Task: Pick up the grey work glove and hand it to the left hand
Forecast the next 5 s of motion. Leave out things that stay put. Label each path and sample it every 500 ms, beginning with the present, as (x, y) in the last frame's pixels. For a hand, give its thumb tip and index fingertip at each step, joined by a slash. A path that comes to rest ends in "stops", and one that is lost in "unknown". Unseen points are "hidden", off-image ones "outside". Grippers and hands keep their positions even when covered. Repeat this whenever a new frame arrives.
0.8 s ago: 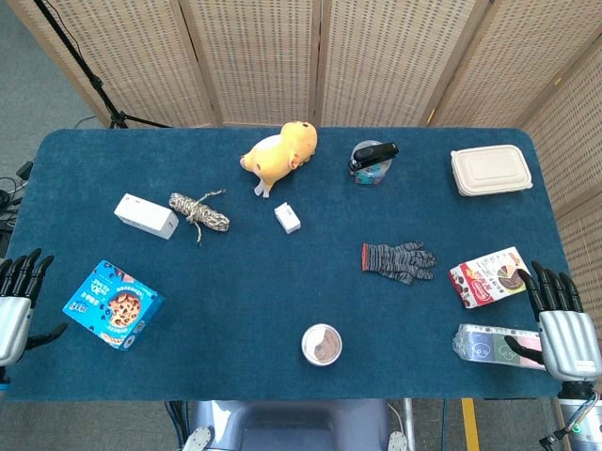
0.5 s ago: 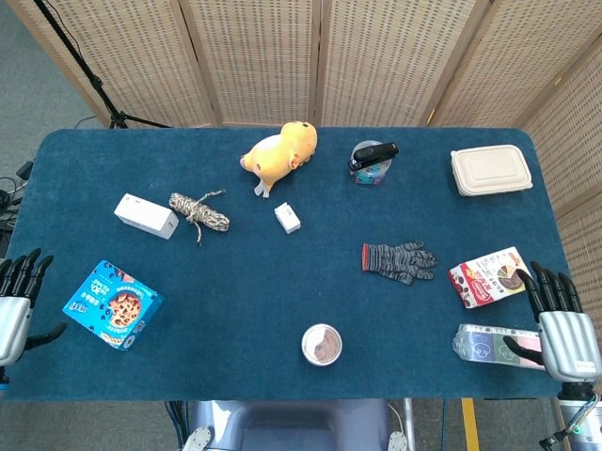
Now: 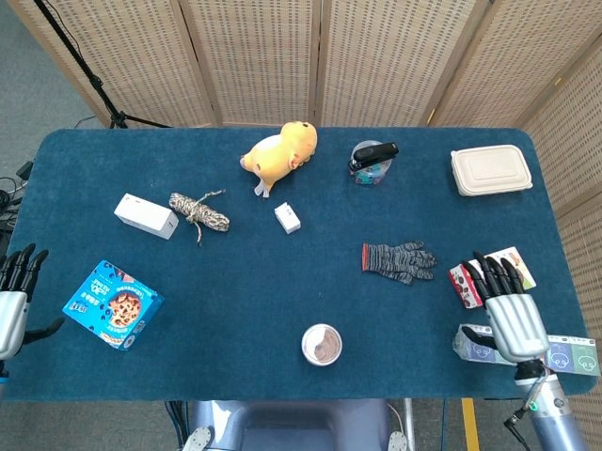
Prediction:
grey work glove with red cuff: (399, 261) (399, 261) (399, 261) (399, 261) (399, 261) (395, 261) (382, 264) (344, 274) (304, 285) (286, 291) (285, 292)
left robot hand: (64, 319)/(48, 250) (65, 317)/(49, 249) (66, 317)/(50, 248) (67, 316)/(53, 247) (66, 315)/(51, 246) (67, 315)/(52, 246) (78, 314)/(70, 246) (131, 324)/(148, 261) (186, 335)/(227, 278) (202, 344)/(247, 288) (198, 348)/(242, 294)
right robot hand: (462, 327)/(463, 262) (407, 303)/(399, 240) (391, 290)/(382, 231) (388, 287)/(381, 230) (390, 282)/(384, 235) (393, 276)/(388, 244) (381, 277)/(376, 250) (345, 286)/(339, 258) (308, 295)/(300, 267) (291, 301)/(282, 271) (290, 302)/(281, 272)

